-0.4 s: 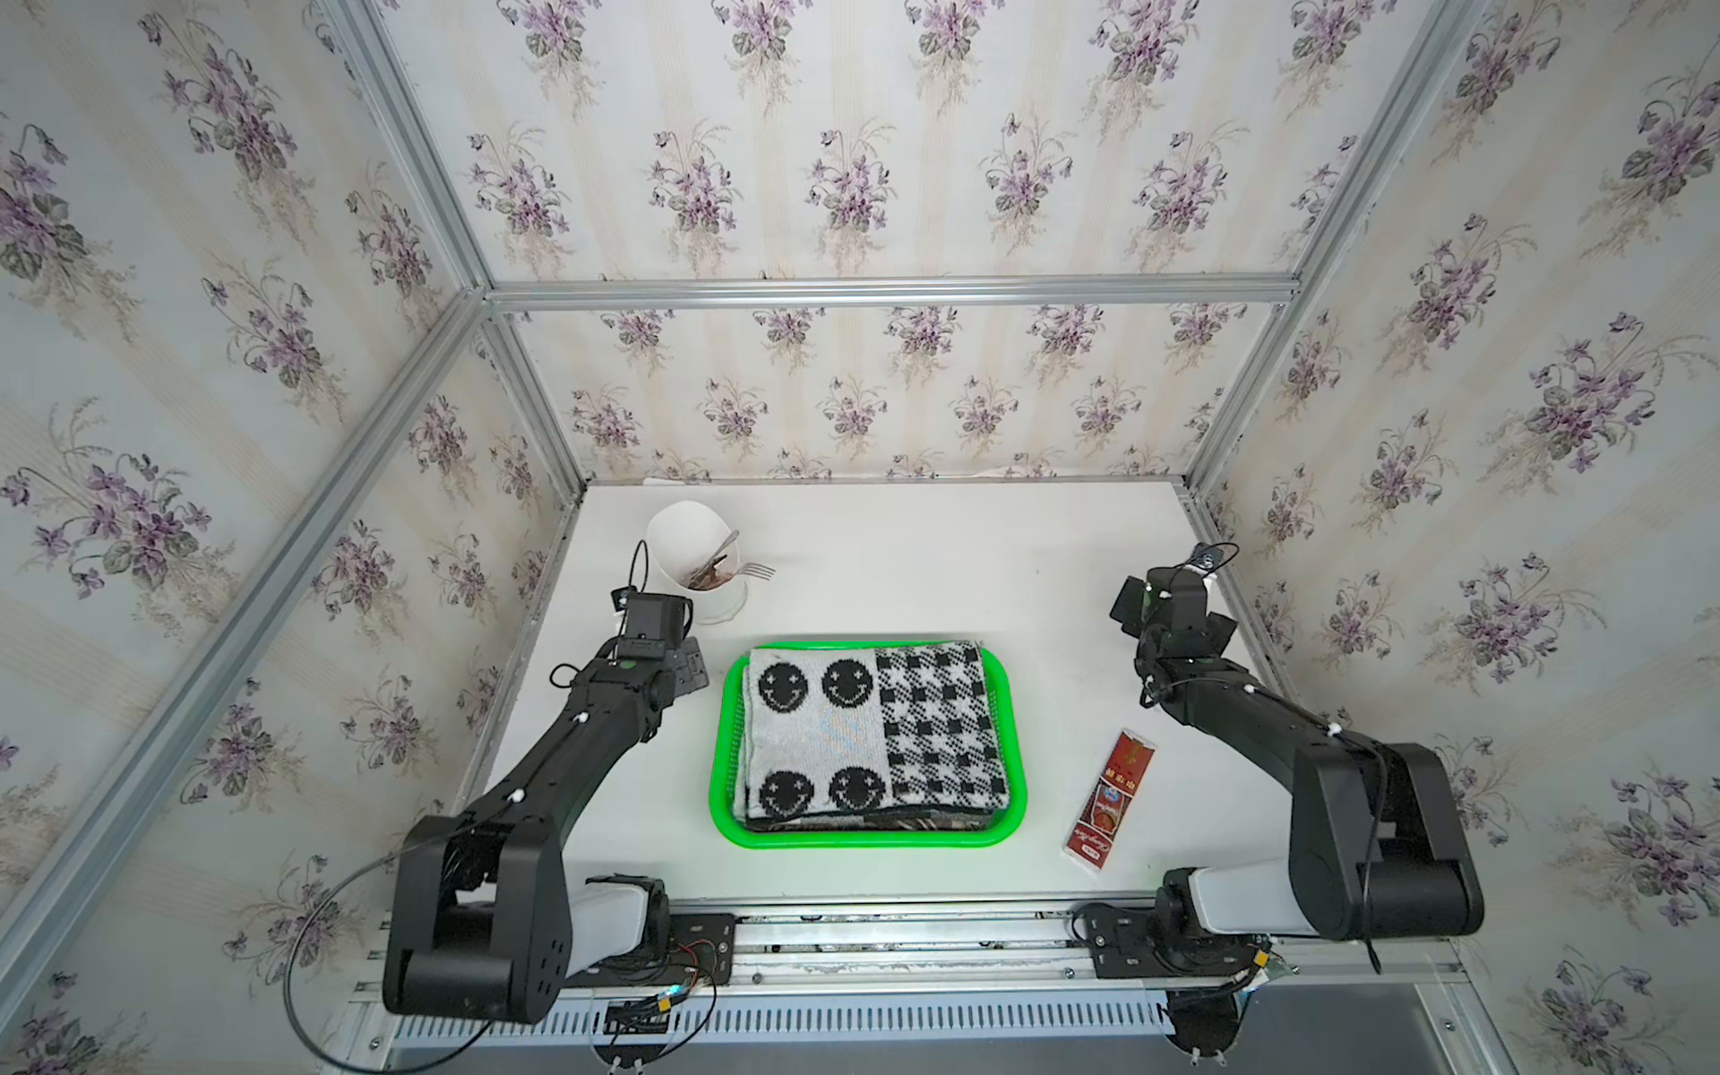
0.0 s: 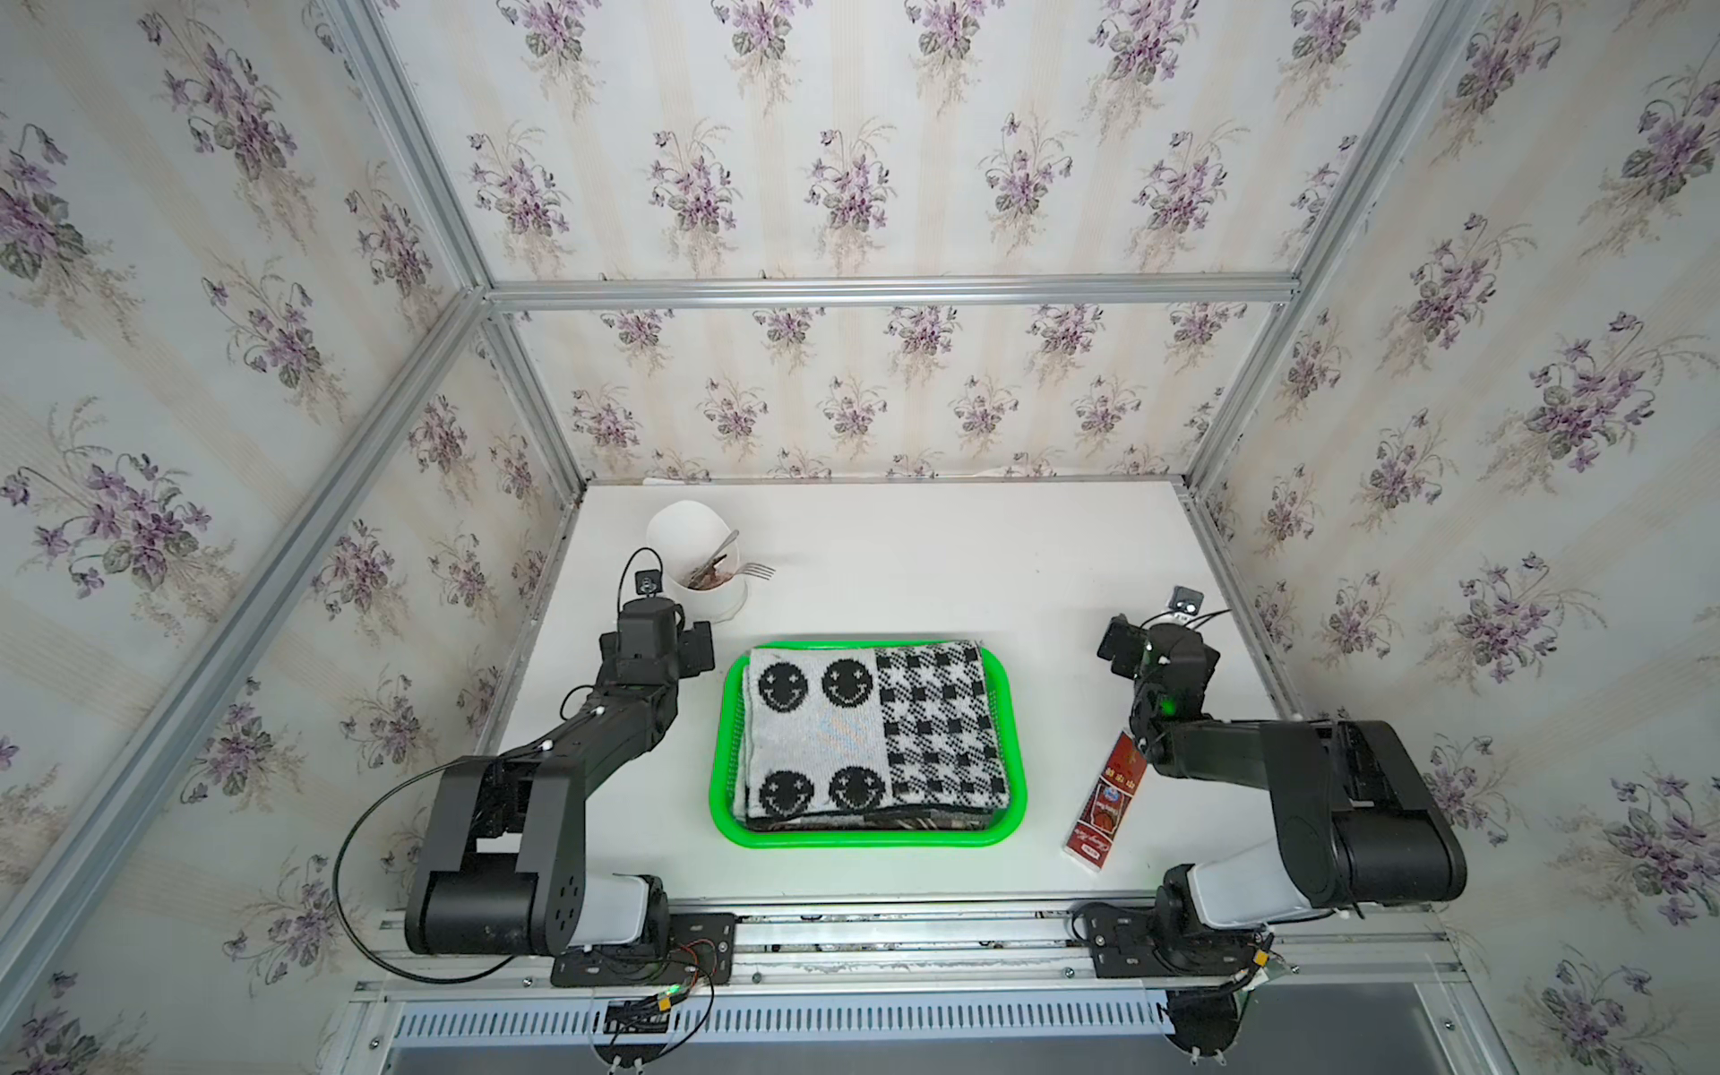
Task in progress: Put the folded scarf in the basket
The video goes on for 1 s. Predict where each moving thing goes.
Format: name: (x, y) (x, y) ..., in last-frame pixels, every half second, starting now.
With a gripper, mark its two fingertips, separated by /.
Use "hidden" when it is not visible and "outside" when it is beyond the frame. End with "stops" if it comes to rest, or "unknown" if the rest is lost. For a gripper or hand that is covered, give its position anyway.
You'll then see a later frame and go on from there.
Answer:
robot's right gripper: (1120, 618)/(1184, 638) (1090, 614)/(1154, 618) (1099, 612)/(1164, 621)

